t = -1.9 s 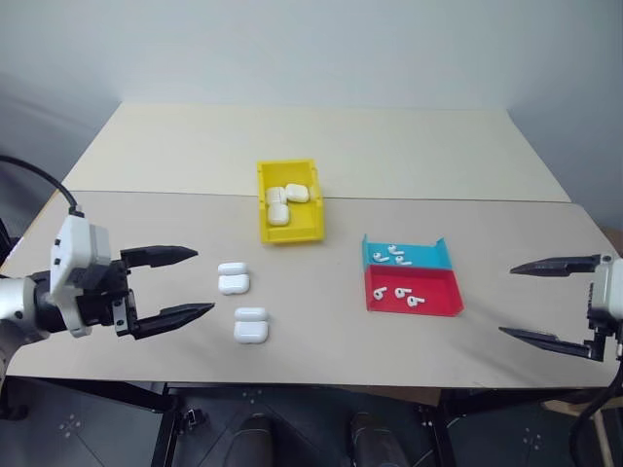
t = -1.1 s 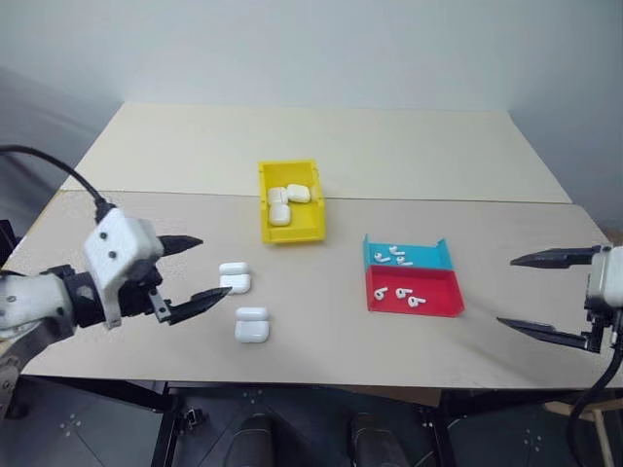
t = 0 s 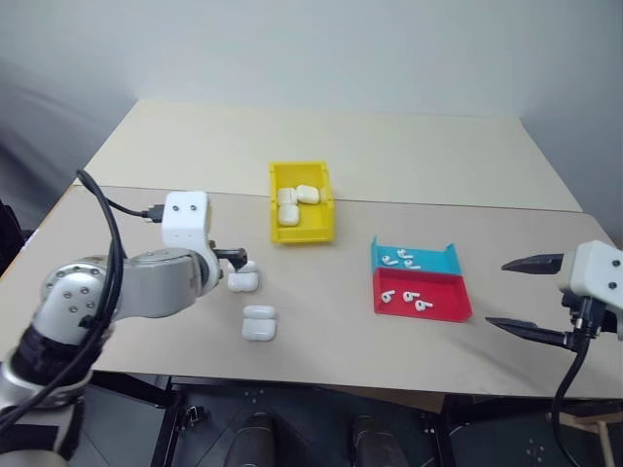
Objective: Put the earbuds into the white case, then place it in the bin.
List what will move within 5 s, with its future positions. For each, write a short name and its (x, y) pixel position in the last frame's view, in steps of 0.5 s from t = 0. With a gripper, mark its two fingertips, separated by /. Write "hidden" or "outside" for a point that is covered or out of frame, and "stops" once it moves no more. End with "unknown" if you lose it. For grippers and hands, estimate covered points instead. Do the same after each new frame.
white earbud case: (242, 276) (242, 276) (242, 276) (242, 276) (242, 276) (242, 276) (242, 276) (251, 256) (265, 223) (278, 190) (293, 261)
left gripper: (210, 259)/(244, 259) (223, 260)/(260, 257) (222, 273)/(257, 271) (224, 280)/(262, 279) (226, 281)/(266, 280) (226, 282)/(267, 281) (228, 281)/(261, 280) (238, 259)/(270, 264) (253, 221)/(287, 236) (269, 183)/(305, 208) (287, 243)/(313, 288)
right gripper: (500, 269)/(485, 318) (497, 281)/(481, 330) (499, 283)/(482, 331) (501, 284)/(482, 331) (502, 284)/(482, 330) (503, 285)/(481, 331) (502, 285)/(479, 331) (493, 274)/(473, 322) (480, 256)/(464, 308) (467, 238)/(455, 294) (436, 264)/(438, 307)

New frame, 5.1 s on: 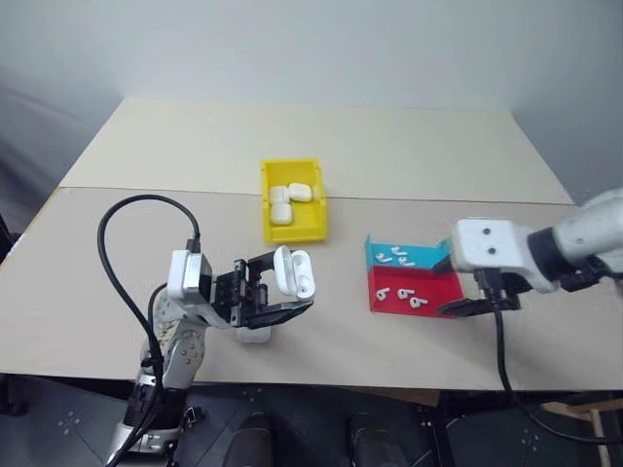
white earbud case: (295, 273) (298, 275) (301, 273) (303, 276) (304, 278) (311, 265) (318, 248) (327, 235) (340, 250) (341, 252) (329, 271)
white earbud: (418, 302) (418, 302) (418, 302) (418, 302) (418, 302) (420, 262) (424, 213) (422, 172) (362, 205) (349, 228) (336, 251)
left gripper: (290, 253)/(314, 303) (293, 253)/(317, 305) (296, 252)/(319, 303) (297, 255)/(321, 306) (298, 258)/(322, 307) (305, 247)/(330, 296) (312, 231)/(338, 281) (321, 221)/(348, 272) (336, 232)/(356, 288) (337, 233)/(357, 289) (326, 250)/(344, 306)
right gripper: (431, 270)/(436, 309) (421, 282)/(421, 307) (418, 288)/(418, 307) (417, 291)/(418, 309) (416, 295)/(417, 308) (418, 255)/(417, 269) (421, 202)/(417, 219) (419, 157)/(413, 177) (356, 190)/(353, 215) (343, 213)/(341, 237) (363, 212)/(361, 236)

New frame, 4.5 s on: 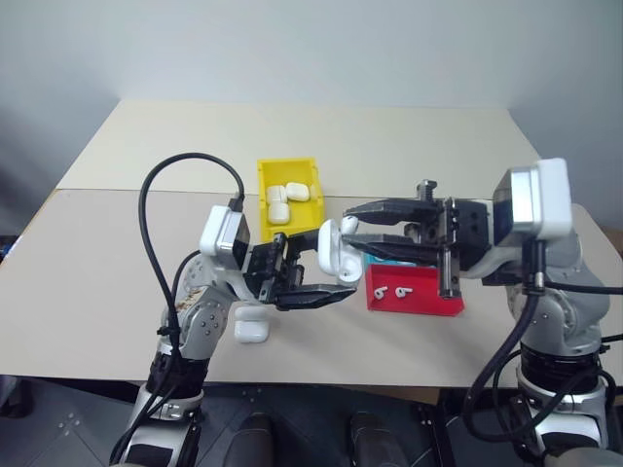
white earbud case: (341, 252) (329, 271) (316, 290) (307, 306) (309, 305) (312, 306) (313, 304) (314, 303) (316, 304) (320, 300) (337, 279)
white earbud: (349, 228) (336, 251) (323, 274) (312, 293) (314, 291) (316, 292) (317, 289) (318, 289) (319, 290) (324, 287) (342, 265)
white earbud: (402, 260) (401, 259) (400, 259) (399, 259) (397, 258) (396, 258) (396, 258) (396, 258) (396, 258) (405, 246) (449, 184)
left gripper: (337, 233)/(357, 289) (326, 250)/(344, 306) (315, 267)/(330, 323) (307, 282)/(320, 338) (308, 282)/(323, 335) (311, 282)/(326, 336) (311, 280)/(327, 333) (312, 280)/(327, 332) (314, 280)/(329, 333) (318, 277)/(334, 330) (334, 258)/(353, 311)
right gripper: (343, 213)/(341, 237) (363, 212)/(361, 236) (384, 210)/(381, 235) (399, 213)/(397, 236) (397, 227)/(398, 246) (395, 240)/(398, 257) (394, 245)/(397, 259) (393, 248)/(396, 261) (393, 250)/(396, 261) (403, 239)/(403, 249) (453, 174)/(444, 189)

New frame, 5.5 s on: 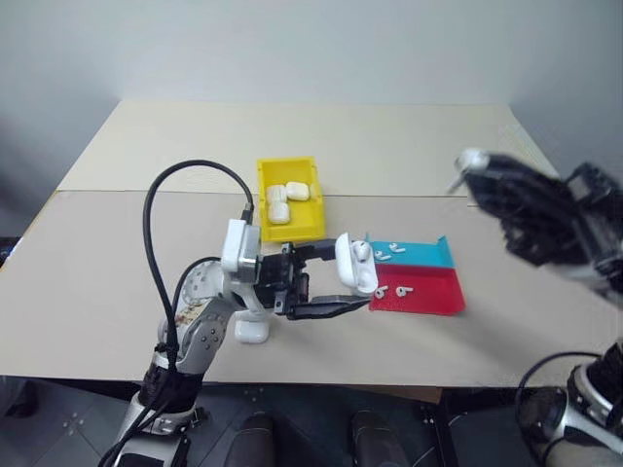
white earbud case: (356, 265) (358, 262) (360, 260) (360, 261) (362, 260) (359, 255) (362, 254) (369, 247) (354, 204) (339, 160) (313, 150)
white earbud: (469, 165) (418, 214) (376, 253) (374, 259) (374, 259) (370, 263) (372, 263) (381, 263) hidden hidden hidden
left gripper: (351, 244)/(372, 300) (354, 241)/(374, 296) (356, 239)/(376, 294) (356, 241)/(376, 294) (358, 240)/(378, 291) (355, 237)/(374, 287) (358, 235)/(377, 283) (363, 226)/(381, 271) (345, 186)/(368, 225) (328, 147)/(355, 178) (302, 143)/(327, 162)
right gripper: (477, 153)/(463, 173) (424, 202)/(411, 221) (381, 244)/(369, 261) (378, 250)/(366, 267) (378, 250)/(365, 268) (370, 245)/(350, 282) (383, 229)/(374, 262) (345, 231)/(348, 236) (359, 202)/(360, 207) (372, 173)/(373, 178) (361, 172)/(361, 177)

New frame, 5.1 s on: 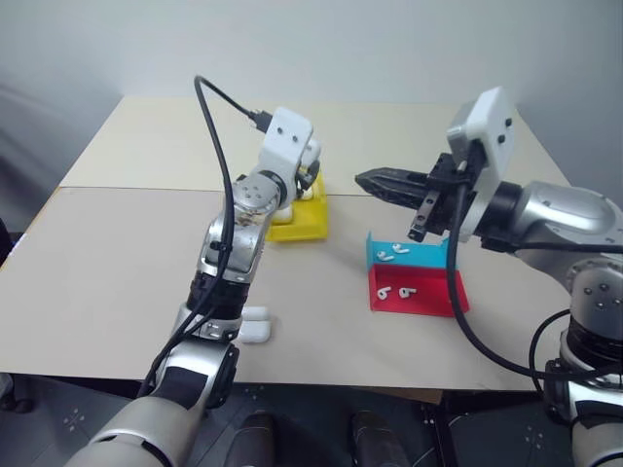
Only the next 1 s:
white earbud case: (307, 152) (301, 207) (300, 215)
left gripper: (295, 147)/(319, 163) (283, 191)/(320, 192) (270, 186)/(301, 209)
right gripper: (355, 176)/(355, 180) (360, 191)/(361, 195) (411, 268)/(412, 271)

